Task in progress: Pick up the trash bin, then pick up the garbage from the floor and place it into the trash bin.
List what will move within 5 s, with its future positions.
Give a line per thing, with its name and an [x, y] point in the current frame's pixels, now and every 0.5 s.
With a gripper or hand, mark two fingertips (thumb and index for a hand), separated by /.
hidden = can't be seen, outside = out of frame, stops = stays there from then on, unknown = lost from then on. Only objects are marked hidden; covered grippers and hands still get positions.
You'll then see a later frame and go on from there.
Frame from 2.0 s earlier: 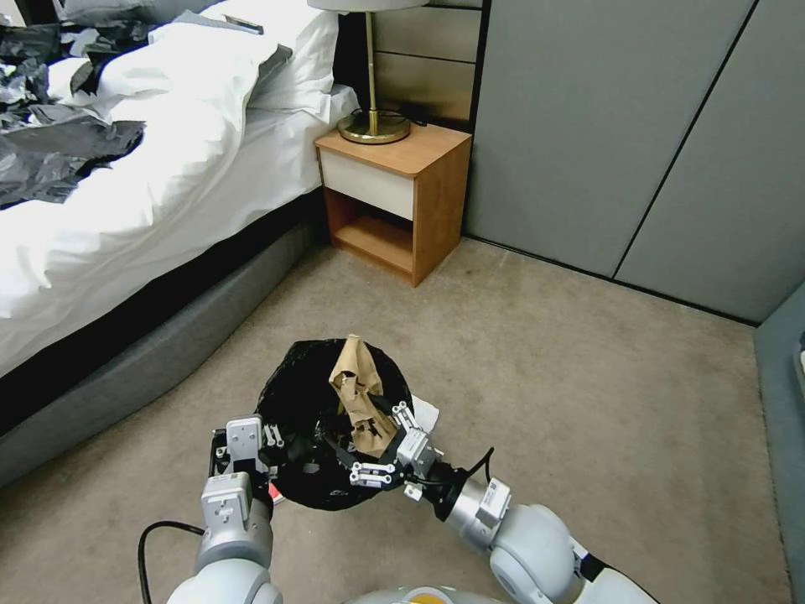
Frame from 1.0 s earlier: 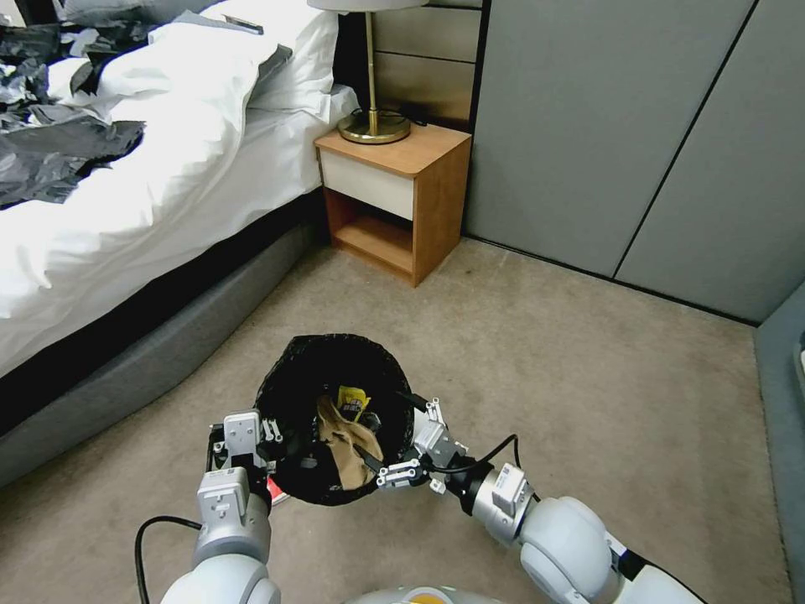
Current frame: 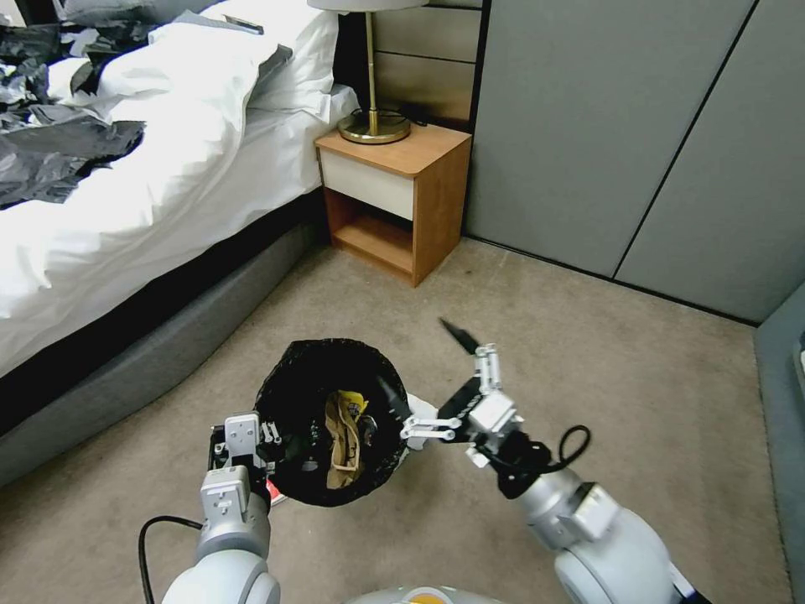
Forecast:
white tissue: [405, 434] [405, 434] [415, 434] [439, 437] [470, 442] [482, 444] [482, 444] [482, 444] [483, 443] [470, 419] [455, 388]
flattened red paper cup: [294, 478] [294, 478] hidden hidden [385, 443] stops
robot's right gripper: [444, 322]/[382, 377] [514, 336]/[448, 361] [515, 330]/[450, 354] [513, 328]/[449, 352] [504, 329]/[449, 348] [490, 390]/[449, 410] [503, 425]/[465, 444] [513, 442]/[480, 457] [496, 446]/[484, 451] [495, 447]/[495, 447] [481, 428]/[480, 428]

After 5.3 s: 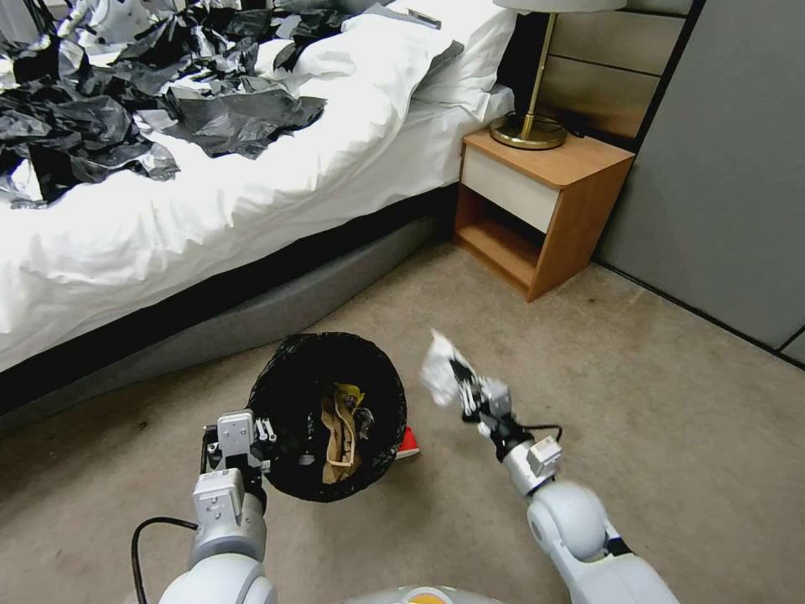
white tissue: [445, 370] [385, 317] [348, 398] [345, 422] [349, 425] [348, 425] [343, 426] [336, 425] stops
flattened red paper cup: [385, 443] [385, 443] hidden hidden hidden [385, 443] [385, 443] [385, 443] [409, 442] [447, 444] [470, 448]
black plastic sheet: hidden hidden hidden hidden hidden hidden hidden hidden hidden [46, 97] [82, 91]
robot's right gripper: [452, 361]/[452, 361] [403, 312]/[403, 313] [359, 390]/[359, 390] [361, 408]/[358, 410] [375, 400]/[348, 428] [394, 374]/[347, 422] [488, 304]/[425, 331] [511, 320]/[451, 338] [508, 326]/[450, 341] [504, 328]/[447, 347] [492, 340]/[448, 378]

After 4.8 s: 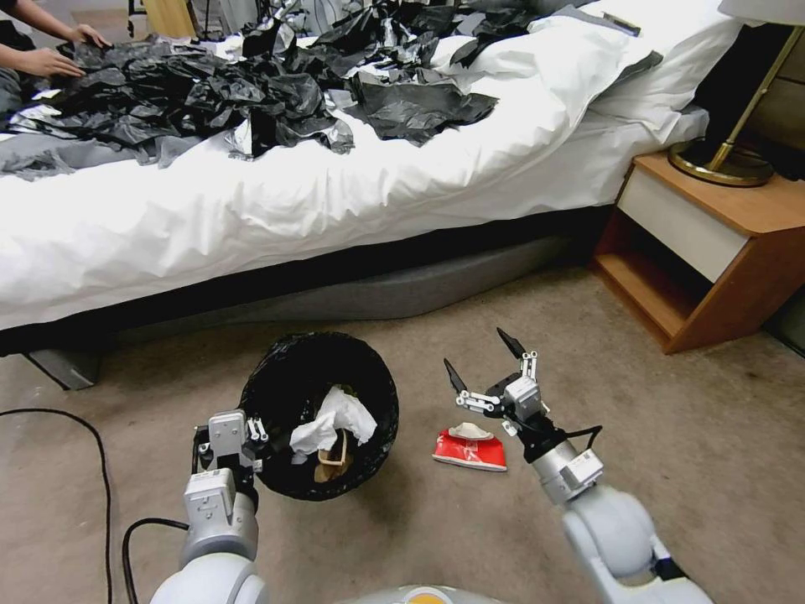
trash bin with black liner: [318, 417] [318, 417] [322, 418] [323, 420] [322, 421] [322, 421] [323, 420] [323, 420] [327, 422] [331, 424] [333, 423]
flattened red paper cup: [470, 448] [470, 448] [470, 448] [470, 447] [469, 445] [470, 443] [474, 437] [460, 347] [410, 323] [346, 394] [336, 413]
black plastic sheet: [82, 91] [82, 91] [82, 91] [81, 90] [77, 88] [65, 79] [28, 57] [83, 31] [104, 15] [116, 31] [123, 55]
human hand on the left: [70, 60]/[84, 73] [60, 55]/[70, 64] [12, 87]/[12, 96] [21, 97]/[17, 108] [21, 88]/[24, 102] [18, 72]/[24, 84] outside outside outside [68, 18]/[65, 31] [78, 58]/[68, 64]
human hand on the right: [84, 43]/[101, 47] [88, 34]/[102, 34] [59, 69]/[69, 68] [43, 85]/[55, 86] [35, 81]/[49, 82] [23, 69]/[39, 70] outside outside outside [85, 5]/[97, 9] [98, 44]/[113, 44]
robot's left gripper: [247, 399]/[247, 399] [247, 399]/[247, 398] [251, 400]/[251, 400] [251, 402]/[251, 402] [251, 404]/[252, 404] [250, 403]/[251, 403] [251, 402]/[251, 402] [252, 401]/[252, 401] [256, 403]/[257, 403] [262, 405]/[262, 405] [264, 403]/[264, 403]
robot's right gripper: [498, 332]/[446, 361] [478, 379]/[448, 420] [478, 402]/[453, 439] [483, 411]/[457, 445] [477, 417]/[458, 440] [472, 425]/[468, 429] [475, 417]/[475, 417] [468, 331]/[468, 331] [418, 300]/[418, 300] [353, 371]/[353, 371] [344, 387]/[335, 395]

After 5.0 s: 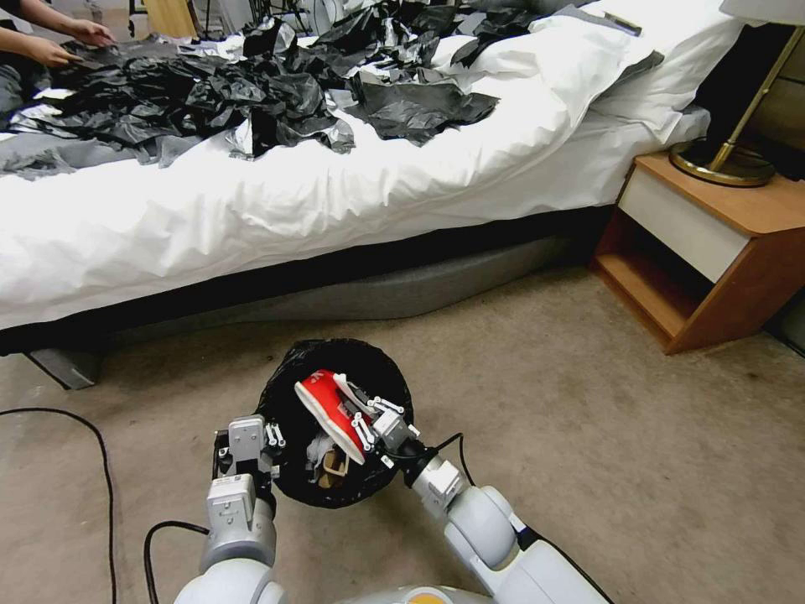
trash bin with black liner: [333, 423] [336, 419] [333, 420] [327, 424] [326, 421] [326, 418] [324, 416] [321, 414] [318, 412] stops
white tissue: [338, 434] [341, 427] [338, 427] [333, 429] [333, 428] [333, 427] [331, 424] [329, 422] [325, 421] stops
flattened red paper cup: [336, 413] [356, 412] [352, 418] [347, 420] [347, 417] [347, 413] [346, 410] [343, 408] stops
black plastic sheet: [123, 55] [122, 55] [122, 54] [122, 54] [151, 52] [179, 50] [278, 41] [396, 39] [543, 46] [690, 56] hidden
human hand on the left: [78, 58]/[68, 64] [76, 64]/[68, 70] [67, 60]/[64, 69] [69, 62]/[64, 70] [105, 58]/[100, 68] [140, 55]/[136, 65] [193, 46]/[189, 57] [286, 41]/[279, 53] [416, 40]/[408, 52] [543, 41]/[536, 53] [689, 51]/[681, 63]
human hand on the right: [98, 44]/[113, 44] [166, 36]/[180, 36] [166, 34]/[184, 34] [181, 42]/[194, 44] [203, 42]/[217, 42] [226, 43]/[241, 39] [238, 56]/[249, 57] [323, 64]/[335, 65] [461, 55]/[473, 59] [607, 55]/[620, 61] outside
robot's left gripper: [264, 403]/[264, 403] [265, 401]/[266, 400] [262, 402]/[263, 402] [257, 405]/[257, 405] [257, 402]/[257, 402] [255, 400]/[255, 400] [254, 398]/[254, 398] [249, 396]/[250, 396] [245, 394]/[245, 394] stops
robot's right gripper: [344, 387]/[335, 395] [361, 374]/[328, 407] [386, 347]/[336, 392] [480, 302]/[412, 332] [528, 336]/[462, 350] [530, 332]/[465, 344] [529, 328]/[464, 342] stops

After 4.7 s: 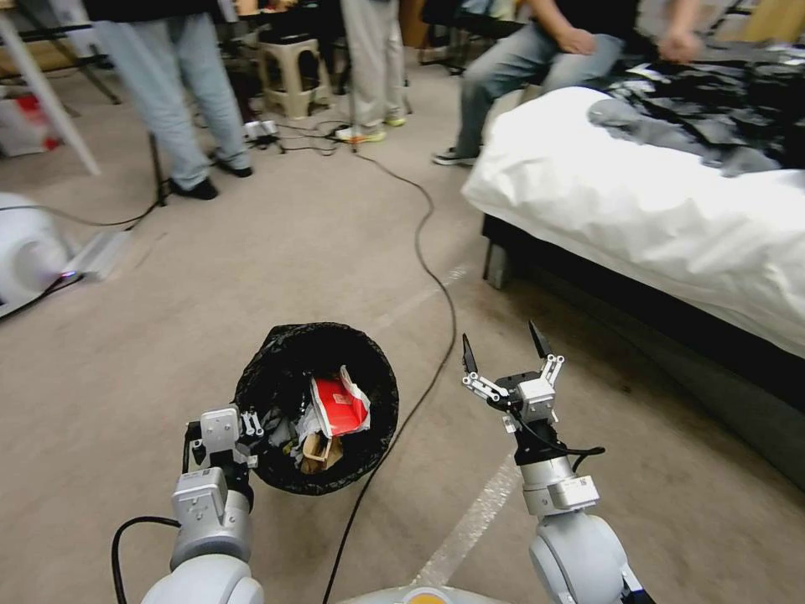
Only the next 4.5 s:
trash bin with black liner: [316, 409] [316, 409] [317, 413] [327, 431] [345, 462] [351, 468] [338, 467] [325, 472] stops
brown paper bag: [321, 440] [322, 440] [323, 445] [332, 467] [350, 501] [354, 500] [335, 496] [315, 500] stops
white tissue: [321, 419] [321, 419] [320, 424] [335, 442] [364, 472] [369, 473] [353, 464] [340, 463] stops
flattened red paper cup: [340, 403] [340, 403] [340, 408] [351, 425] [365, 454] [364, 460] [336, 459] [313, 461] stops
human hand on the left: [594, 42]/[587, 53] [752, 57]/[743, 69] outside outside outside outside outside outside outside outside
robot's left gripper: [242, 392]/[243, 392] [243, 392]/[243, 392] [244, 394]/[244, 394] [255, 409]/[256, 409] [282, 449]/[282, 449] [285, 450]/[293, 448] [265, 424]/[304, 417] [234, 399]/[299, 389] [228, 406]/[296, 398] [229, 407]/[296, 399]
robot's right gripper: [529, 324]/[465, 338] [531, 323]/[467, 337] [530, 324]/[466, 337] [530, 323]/[465, 337] [527, 327]/[463, 342] [525, 330]/[462, 346] [520, 336]/[456, 354] [523, 339]/[459, 355] stops

